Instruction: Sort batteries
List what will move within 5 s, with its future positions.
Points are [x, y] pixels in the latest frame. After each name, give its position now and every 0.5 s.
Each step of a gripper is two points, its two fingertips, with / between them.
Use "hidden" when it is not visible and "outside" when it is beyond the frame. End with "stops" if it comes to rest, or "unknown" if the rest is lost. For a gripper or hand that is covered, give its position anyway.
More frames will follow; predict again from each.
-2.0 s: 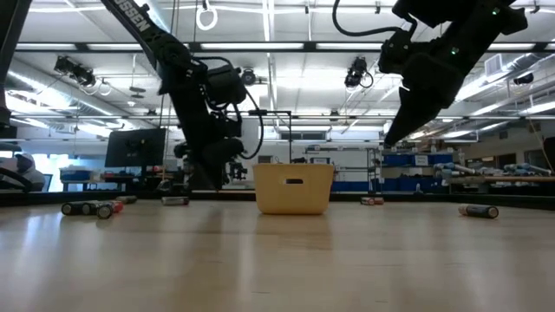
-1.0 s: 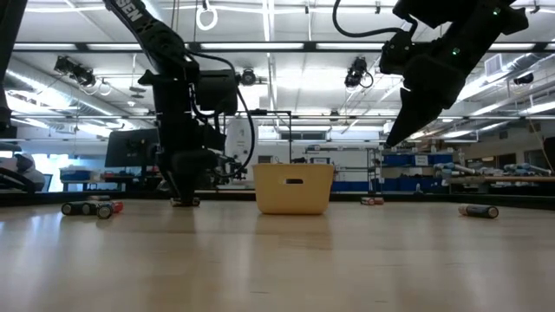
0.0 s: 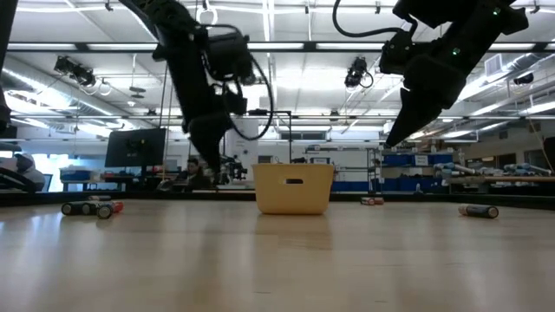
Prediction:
silver and red battery: [217, 169] [262, 155] [289, 161] [287, 181] hidden hidden hidden hidden hidden hidden hidden
copper-tipped battery: [376, 201] [376, 201] [376, 201] [376, 201] [376, 201] [376, 201] [376, 201] [376, 201] [376, 201] [376, 201] [382, 160]
robot's left gripper: [216, 170]/[217, 171] [274, 130]/[274, 129] [292, 167]/[291, 167] [288, 190]/[287, 191] [286, 203]/[285, 204] [317, 153]/[317, 154] [301, 100]/[302, 99] [257, 96]/[257, 95] [254, 101]/[254, 100] [254, 102]/[254, 101] [256, 97]/[255, 96]
robot's right gripper: [390, 144]/[390, 144] [391, 146]/[391, 146] [391, 162]/[391, 162] [387, 161]/[387, 161] [384, 160]/[384, 160] [380, 163]/[381, 162] [379, 182]/[382, 180] [376, 200]/[379, 199] [376, 204]/[379, 203] [379, 204]/[381, 203] [381, 159]/[383, 159]

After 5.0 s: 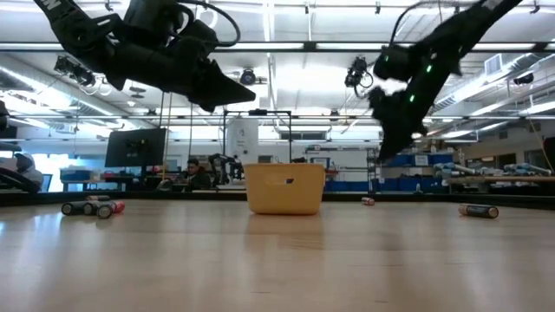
copper-tipped battery: [382, 160] [433, 117] hidden hidden hidden hidden hidden hidden hidden hidden hidden
robot's right gripper: [381, 159]/[383, 159] [439, 114]/[442, 117] outside outside outside outside outside outside outside outside outside

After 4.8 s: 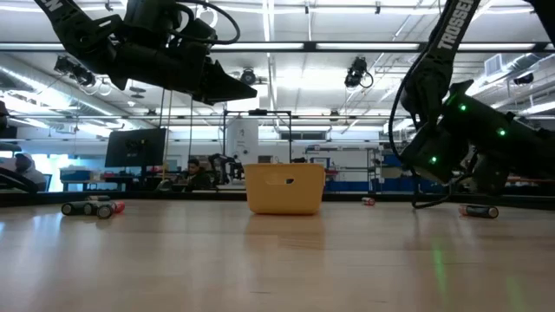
silver battery: hidden hidden hidden hidden hidden hidden [534, 209] [515, 208] [518, 208] [462, 171] [377, 152]
robot's left gripper: [257, 94]/[257, 93] [256, 95]/[257, 95] [255, 100]/[255, 100] [255, 101]/[255, 101] [255, 101]/[255, 101] [254, 103]/[254, 103] [254, 104]/[254, 104] [254, 104]/[254, 104] [253, 107]/[253, 107] [252, 108]/[252, 108] [253, 104]/[253, 103]
robot's right gripper: outside outside outside outside outside [528, 169]/[528, 169] [521, 169]/[523, 169] [507, 199]/[530, 197] [518, 216]/[532, 215] [484, 187]/[489, 186] [337, 135]/[341, 136]

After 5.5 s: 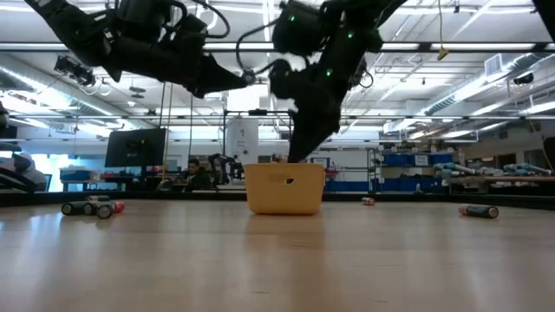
robot's left gripper: [247, 85]/[247, 84] [240, 86]/[240, 85] [239, 87]/[239, 87] [237, 95]/[237, 94] [233, 99]/[233, 98] [204, 99]/[203, 99] [126, 147]/[127, 146] [114, 178]/[119, 177] [109, 196]/[117, 196] [115, 200]/[122, 199] [115, 200]/[122, 200]
robot's right gripper: [294, 163]/[295, 163] [301, 191]/[302, 190] [300, 195]/[300, 194] [299, 196]/[300, 196] [295, 189]/[296, 189] [318, 124]/[318, 124] [349, 124]/[349, 124] [348, 121]/[348, 121] stops

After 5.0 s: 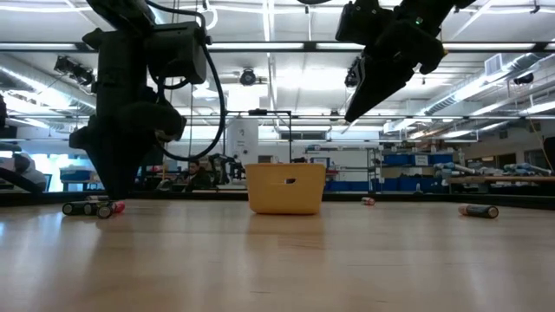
red-tipped battery: [103, 208] [103, 208] [101, 208] [96, 208] [106, 202] [140, 186] [163, 132] hidden hidden hidden hidden
black and copper battery: [82, 208] [82, 208] [81, 208] [74, 208] [57, 208] [37, 207] [31, 207] [34, 207] [44, 207] [55, 207] [58, 207]
robot's left gripper: [115, 200]/[122, 200] [113, 199]/[120, 200] [113, 200]/[121, 200] [106, 207]/[114, 207] [103, 216]/[108, 218] [154, 187]/[155, 188] [126, 103]/[123, 101] outside outside outside outside

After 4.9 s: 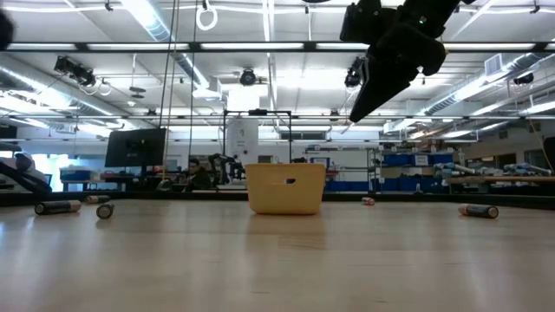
black and copper battery: [479, 211] [479, 211] [479, 211] [479, 211] [487, 211] [492, 205] hidden hidden hidden hidden hidden
robot's left gripper: outside [118, 61]/[118, 61] [241, 60]/[241, 60] [245, 83]/[245, 83] [246, 81]/[246, 80] [246, 80]/[246, 80] [247, 84]/[247, 84] [246, 88]/[246, 88] [246, 89]/[246, 89] [244, 94]/[244, 94] [242, 94]/[242, 94]
robot's right gripper: [355, 120]/[354, 120] [407, 162]/[407, 162] [463, 179]/[467, 180] [480, 199]/[492, 199] [491, 220]/[502, 220] [497, 209]/[498, 208] outside/[552, 91] outside outside outside outside

